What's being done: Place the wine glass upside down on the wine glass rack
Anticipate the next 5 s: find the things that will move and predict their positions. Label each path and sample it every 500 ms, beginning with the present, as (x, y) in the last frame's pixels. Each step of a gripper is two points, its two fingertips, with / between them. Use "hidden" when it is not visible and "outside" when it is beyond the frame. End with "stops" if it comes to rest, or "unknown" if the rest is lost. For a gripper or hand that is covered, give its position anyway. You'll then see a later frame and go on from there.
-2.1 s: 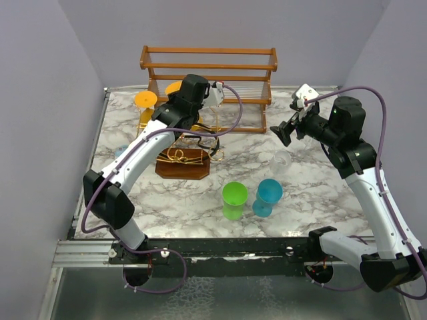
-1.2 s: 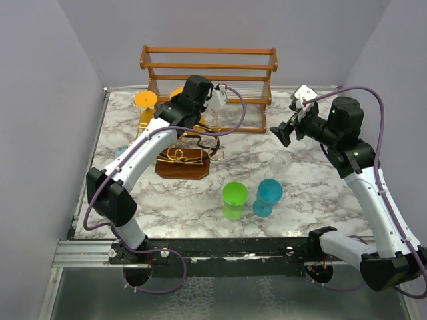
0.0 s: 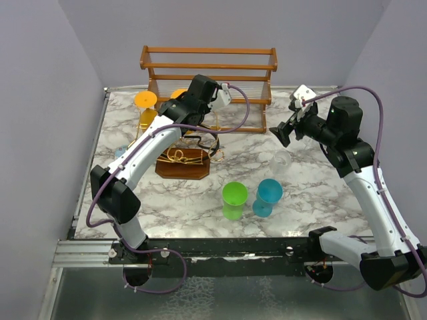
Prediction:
blue wine glass: (267, 197) (267, 197) (267, 197) (267, 197) (267, 197) (265, 197) (261, 188) (253, 154) (249, 108) (244, 88) (238, 97)
robot's left gripper: (183, 102)/(185, 107) (183, 97)/(190, 110) (183, 91)/(199, 114) (184, 94)/(201, 118) (184, 96)/(200, 120) (181, 97)/(197, 121) (179, 95)/(196, 119) (175, 92)/(194, 115) (169, 84)/(192, 99) (196, 82)/(210, 90) (203, 93)/(210, 96)
robot's right gripper: (270, 128)/(288, 107) (270, 128)/(288, 107) (274, 139)/(290, 118) (267, 177)/(269, 155) (263, 185)/(262, 173) (264, 186)/(264, 184) (260, 175)/(260, 174) (254, 143)/(254, 141) (262, 93)/(264, 92) (256, 78)/(257, 77) (250, 86)/(251, 85)

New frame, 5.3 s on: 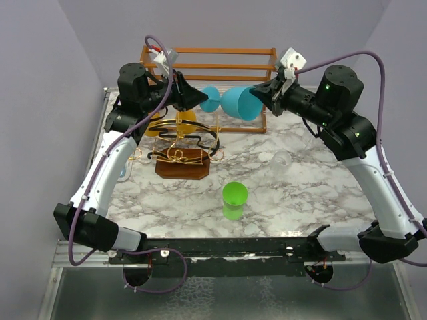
blue wine glass: (234, 103) (229, 107) (210, 89) (222, 101) (239, 119) (234, 124) (223, 123) (216, 122) (216, 118) (219, 114) (224, 119)
robot's left gripper: (206, 94)/(208, 95) (202, 94)/(203, 94) (178, 76)/(179, 76) (192, 70)/(193, 71) (225, 89)/(226, 90) (225, 101)/(225, 101) (218, 101)/(218, 102) (216, 105)/(217, 106) (217, 101)/(217, 101) (219, 97)/(219, 98) (222, 99)/(222, 100)
robot's right gripper: (249, 89)/(250, 88) (247, 98)/(252, 91) (256, 112)/(276, 88) (275, 105)/(301, 89) (289, 114)/(314, 104) (291, 113)/(316, 103) (289, 114)/(313, 103) stops

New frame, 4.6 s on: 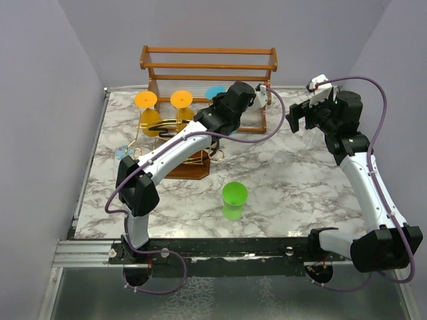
blue wine glass: (220, 113) (225, 121) (224, 121) (222, 120) (219, 118) stops
green wine glass: (234, 200) (234, 200) (234, 200) (234, 200) (234, 200) (234, 200) (234, 200) (234, 200) (234, 200) (235, 200) (243, 199)
robot's left gripper: (220, 95)/(220, 96) (223, 102)/(223, 102) (223, 103)/(224, 104) (224, 106)/(225, 109) (226, 109)/(229, 117) (227, 103)/(234, 116) (213, 96)/(225, 117) (161, 81)/(186, 100) (145, 80)/(172, 96) (145, 82)/(172, 97) (148, 84)/(174, 99)
robot's right gripper: (286, 115)/(310, 103) (286, 115)/(310, 103) (286, 115)/(310, 103) (287, 115)/(310, 103) (287, 115)/(310, 103) (287, 115)/(310, 103) (281, 120)/(301, 104) (248, 156)/(254, 129) (239, 191)/(237, 167) (239, 193)/(238, 178) (244, 185)/(244, 183)

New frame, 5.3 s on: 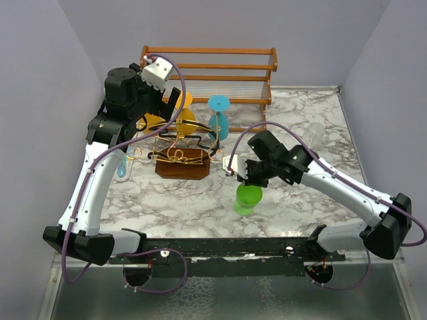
green wine glass: (248, 198) (243, 191) (239, 178) (237, 138) (234, 105) (231, 104) (229, 105) (229, 105) (231, 109) (222, 122) (211, 135)
robot's left gripper: (149, 85)/(175, 100) (150, 86)/(175, 102) (154, 86)/(178, 102) (158, 87)/(183, 101) (180, 89)/(198, 100) (198, 101)/(205, 104) (202, 102)/(205, 103) (203, 102)/(204, 102) (205, 104)/(205, 104) (198, 98)/(199, 98) (185, 103)/(185, 103)
robot's right gripper: (245, 184)/(245, 183) (242, 175)/(242, 174) (243, 165)/(243, 164) (245, 121)/(246, 119) (251, 89)/(252, 88) (245, 90)/(246, 89) (243, 92)/(244, 91) (242, 93)/(243, 91) (244, 96)/(248, 91) (256, 100)/(272, 82) (272, 103)/(293, 83)

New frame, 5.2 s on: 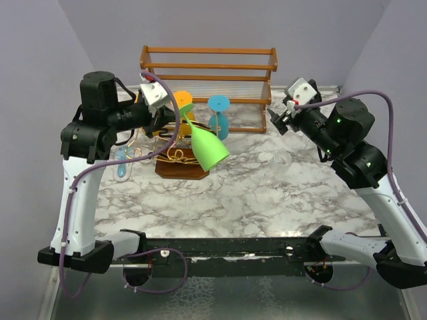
green wine glass: (206, 142) (184, 158) (163, 170) (156, 166) (151, 162) (145, 165) (141, 170) (141, 173) (140, 175) (139, 177) (136, 177)
robot's left gripper: (177, 115)/(178, 116) (159, 146)/(159, 147) (139, 150)/(139, 150) (140, 138)/(140, 138) (134, 136)/(134, 136) (130, 139)/(130, 139) (128, 144)/(128, 145) (127, 146)/(127, 147) (130, 148)/(131, 149) (132, 149)/(132, 150) (134, 150)/(134, 150)
robot's right gripper: (268, 108)/(289, 87) (255, 124)/(272, 102) (254, 137)/(271, 114) (249, 147)/(264, 121) stops

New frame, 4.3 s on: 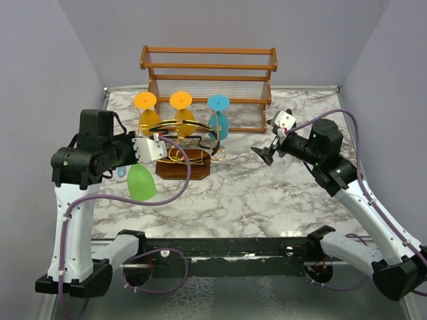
robot's left gripper: (131, 148)/(131, 149) (133, 150)/(133, 150) (135, 150)/(135, 150) (138, 153)/(138, 154) (139, 154)/(138, 154) (143, 159)/(143, 160) (143, 159)/(143, 159) (143, 161)/(142, 164) (146, 149)/(144, 165) (146, 149)/(146, 172) (154, 139)/(160, 168)
robot's right gripper: (251, 147)/(267, 122) (252, 147)/(267, 122) (251, 147)/(266, 122) (251, 148)/(265, 123) (250, 148)/(264, 123) (250, 148)/(264, 123) (249, 149)/(262, 124) (249, 149)/(262, 124) (253, 143)/(268, 118) (259, 142)/(275, 117) (271, 142)/(290, 119)

